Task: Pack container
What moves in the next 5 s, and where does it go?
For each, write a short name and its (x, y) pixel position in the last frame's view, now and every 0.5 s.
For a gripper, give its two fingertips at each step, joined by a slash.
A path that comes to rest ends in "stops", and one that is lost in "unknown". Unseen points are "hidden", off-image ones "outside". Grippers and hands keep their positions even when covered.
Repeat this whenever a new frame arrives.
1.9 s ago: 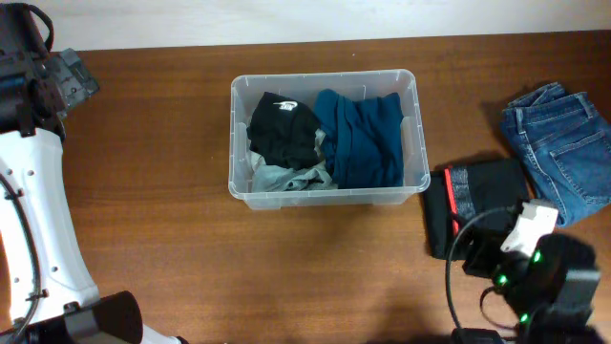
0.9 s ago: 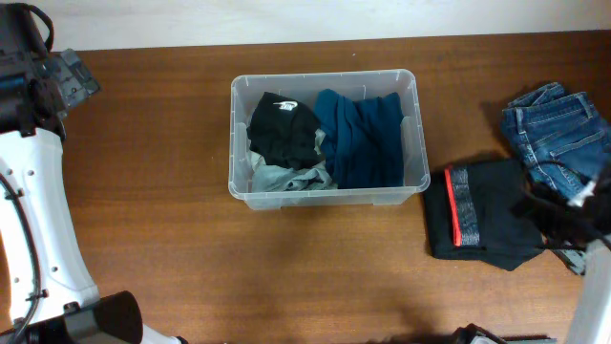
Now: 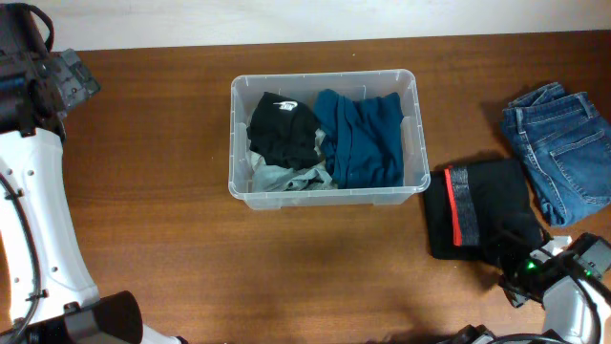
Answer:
black folded garment with red and grey waistband: (482, 211) (482, 211) (482, 211) (482, 211) (483, 207) (483, 205) (481, 209) (500, 219) (438, 160) (360, 108) (311, 115)
robot's right gripper: (480, 237)/(499, 272) (487, 222)/(499, 256) (488, 221)/(492, 255) (493, 219)/(496, 254) (502, 210)/(504, 246) (499, 227)/(501, 238) (490, 237)/(490, 237) (535, 206)/(535, 207) (508, 133)/(508, 133) (363, 103)/(363, 103) (311, 114)/(311, 114)

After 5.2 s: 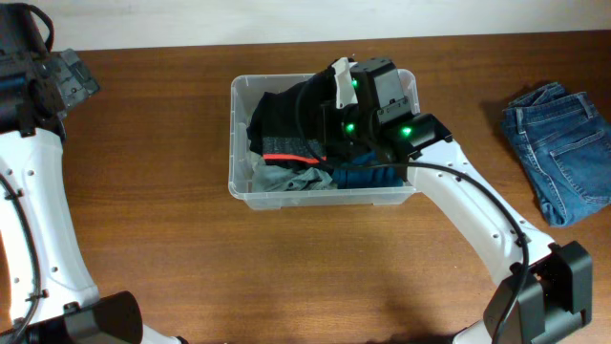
black folded garment with red and grey waistband: (307, 119) (282, 79) (288, 97) (294, 114) (301, 132) (339, 129) (342, 133) (345, 133) (348, 133) stops
robot's right gripper: (311, 113)/(311, 113) (281, 80)/(281, 80) (278, 90)/(278, 90) (289, 105)/(290, 105) (315, 111)/(315, 111) (364, 109)/(365, 109) (354, 114)/(384, 106) (372, 112)/(378, 111) (362, 138)/(362, 137) (359, 95)/(371, 93) (459, 82)/(492, 90)

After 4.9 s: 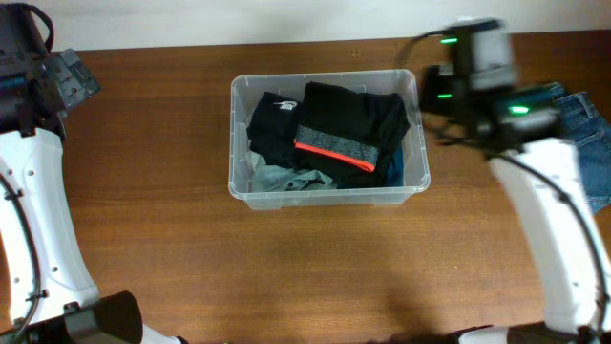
folded blue jeans: (562, 153) (562, 153) (562, 153) (562, 153) (562, 153) (562, 153) (562, 151) (561, 149) (558, 145) (550, 138) (518, 109)
robot's right gripper: (421, 81)/(441, 83) (564, 116)/(609, 154) (600, 159)/outside (590, 177)/(609, 221) (573, 178)/(589, 217) (576, 191)/(585, 230) (574, 179)/(581, 215) (563, 186)/(566, 199) (562, 191)/(562, 192) (575, 150)/(575, 151) (540, 93)/(541, 94)

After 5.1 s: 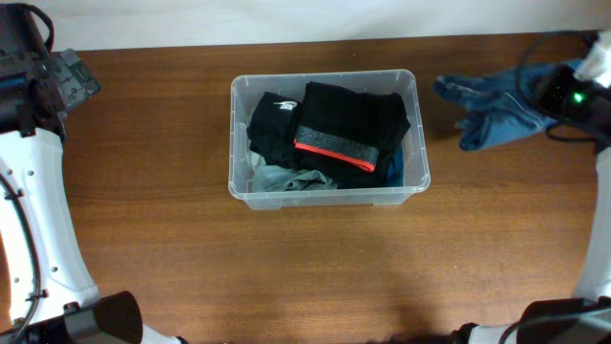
folded blue jeans: (511, 102) (396, 36) (296, 59) (266, 83) (256, 97) (248, 103) (256, 114) (267, 118) (283, 115) (297, 120) (310, 123)
robot's right gripper: (531, 79)/(532, 80) (414, 19)/(415, 18) (314, 44)/(315, 43) (287, 64)/(287, 63) (272, 85)/(273, 84) (259, 94)/(260, 93) (267, 108)/(267, 107) (285, 105)/(285, 104) (312, 94)/(314, 92) (329, 102)/(331, 100) (348, 109)/(351, 107)

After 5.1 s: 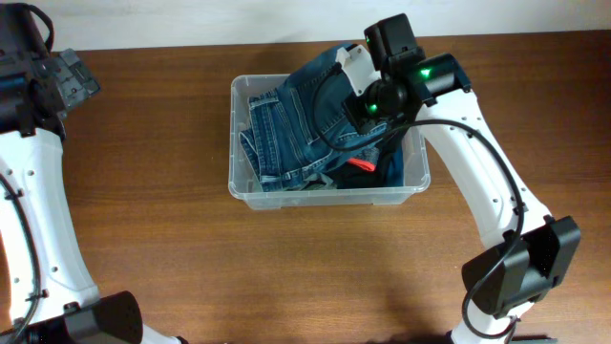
black folded garment with red and grey waistband: (349, 131) (350, 132) (350, 134) (350, 135) (350, 137) (350, 137) (350, 137) (350, 137) (349, 139) stops
folded blue jeans: (313, 123) (327, 127) (328, 130) (328, 132) (327, 134) (327, 135) (327, 135) (327, 137) (326, 142) stops
robot's right gripper: (350, 109)/(352, 107) (367, 123)/(386, 113) (369, 139)/(390, 131) (374, 143)/(385, 140) (379, 157)/(383, 156) (372, 131)/(394, 125) (376, 73)/(376, 73) (349, 117)/(349, 117) (351, 117)/(351, 117) (348, 90)/(348, 90) (306, 169)/(314, 166)

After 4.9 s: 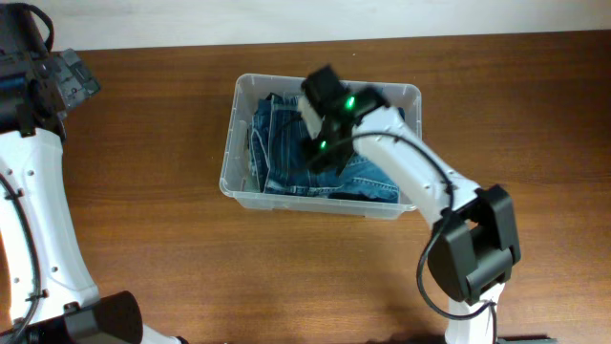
robot's right gripper: (310, 164)/(315, 162) (308, 168)/(316, 165) (334, 102)/(345, 98) (492, 183)/(512, 173) outside outside outside outside outside outside (520, 297)/(592, 262)

